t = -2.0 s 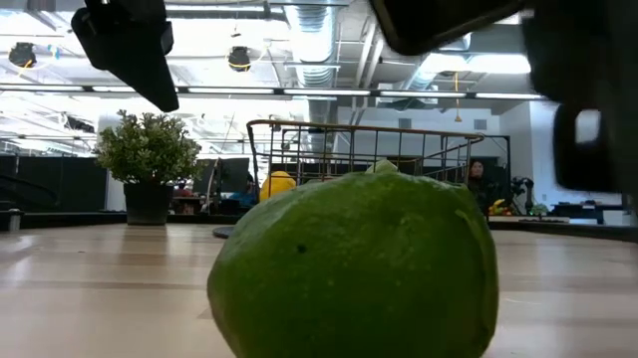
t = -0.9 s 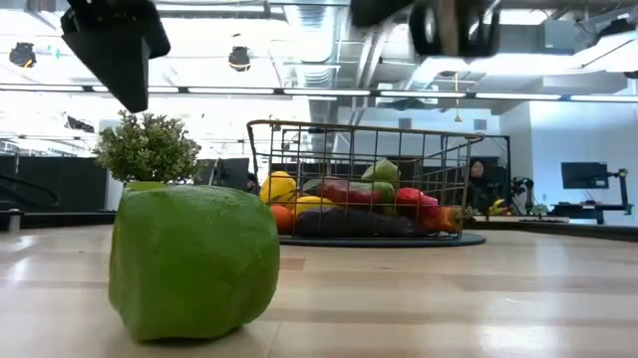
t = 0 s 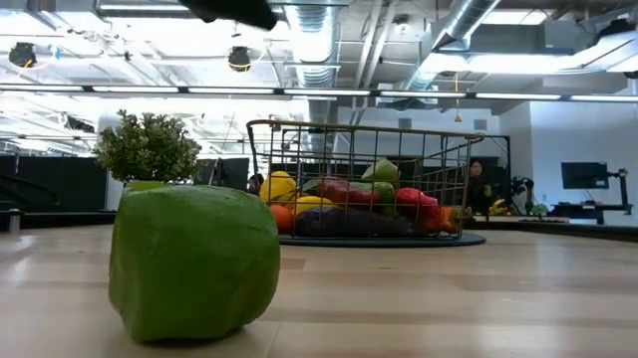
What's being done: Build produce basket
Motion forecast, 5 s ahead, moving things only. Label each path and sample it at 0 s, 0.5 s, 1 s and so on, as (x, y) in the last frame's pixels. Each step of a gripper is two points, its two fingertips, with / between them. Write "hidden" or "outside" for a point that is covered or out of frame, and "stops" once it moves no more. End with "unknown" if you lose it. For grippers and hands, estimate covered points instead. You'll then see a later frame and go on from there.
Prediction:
green lime: (194, 263) (194, 263) (194, 263) (194, 263) (194, 263) (194, 263) (192, 264) (189, 265) (186, 267) (278, 101) (320, 82)
robot's left gripper: (268, 23)/outside (287, 37)/outside outside (280, 115)/(89, 52) (283, 141)/(68, 74) (282, 147)/(98, 79) (271, 192)/(17, 158) (274, 277)/outside (248, 274)/(167, 287) (321, 68)/(313, 49) (334, 90)/(342, 85)

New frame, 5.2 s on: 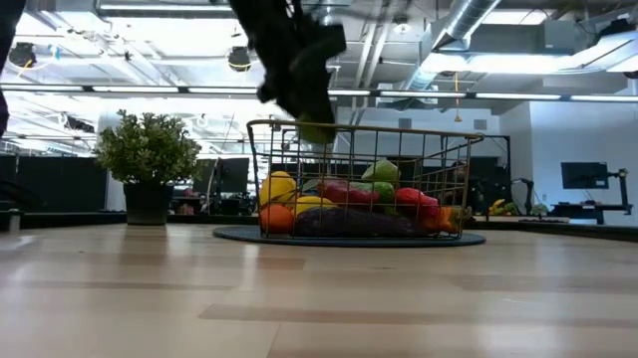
green lime: (316, 125) (310, 162) (293, 191) (280, 214) stops
robot's left gripper: (323, 131)/(330, 130) (318, 168)/(326, 168) (313, 130)/(335, 126) (211, 35)/(229, 38) (145, 51)/(153, 52) (179, 17)/(185, 15) (245, 45)/(247, 39) (203, 97)/(204, 93) (159, 115)/(160, 107) (141, 150)/(142, 145) (154, 119)/(149, 116)
robot's right gripper: outside outside outside outside (584, 6)/(584, 6) outside outside outside (531, 7)/(530, 7) (522, 75)/(522, 78) (528, 59)/(526, 64)

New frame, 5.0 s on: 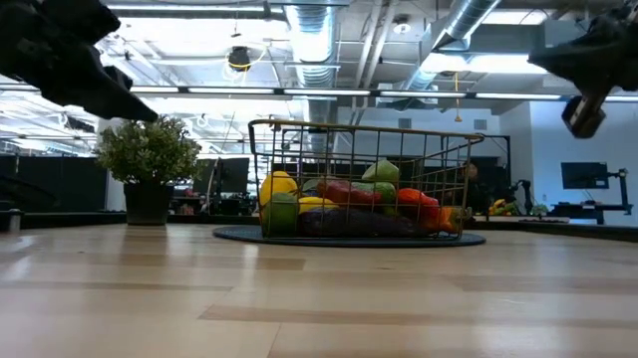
robot's left gripper: (154, 119)/(149, 116) (157, 127)/(150, 124) (162, 115)/(156, 112) (163, 105)/(157, 102) (163, 109)/(157, 106) (154, 109)/(145, 104) (149, 107)/(140, 100) (151, 109)/(142, 102) (151, 109)/(143, 103) (149, 107)/(148, 106) (150, 107)/(150, 106)
robot's right gripper: (528, 59)/(526, 64) (531, 33)/(527, 40) (512, 34)/(509, 39) (491, 88)/(490, 92) (491, 100)/(490, 103) stops

